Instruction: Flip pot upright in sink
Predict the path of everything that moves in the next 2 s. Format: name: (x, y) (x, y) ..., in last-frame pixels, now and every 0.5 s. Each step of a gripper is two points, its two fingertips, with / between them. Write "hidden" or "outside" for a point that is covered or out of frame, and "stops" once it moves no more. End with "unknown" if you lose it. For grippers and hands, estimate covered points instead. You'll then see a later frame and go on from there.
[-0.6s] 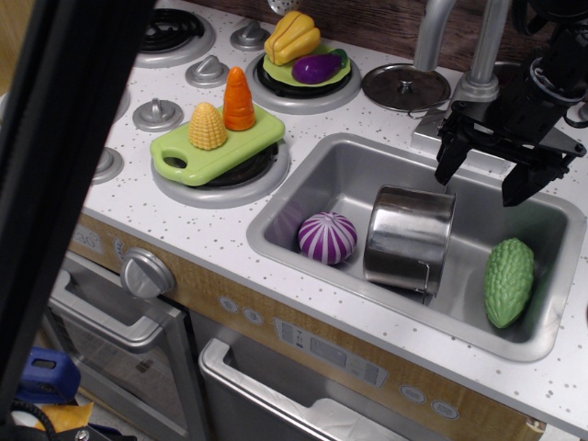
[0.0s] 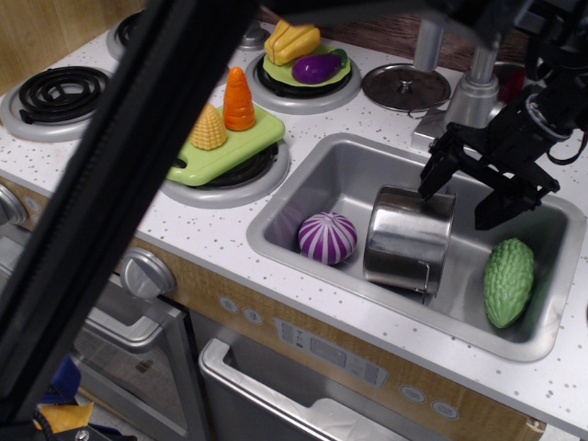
stainless steel pot: (409, 239) (406, 239) (402, 240) (417, 246) (425, 250)
black robot gripper: (424, 197)/(480, 228) (418, 200)/(462, 228) (408, 203)/(437, 223) (391, 213)/(411, 222) (380, 219)/(396, 221)

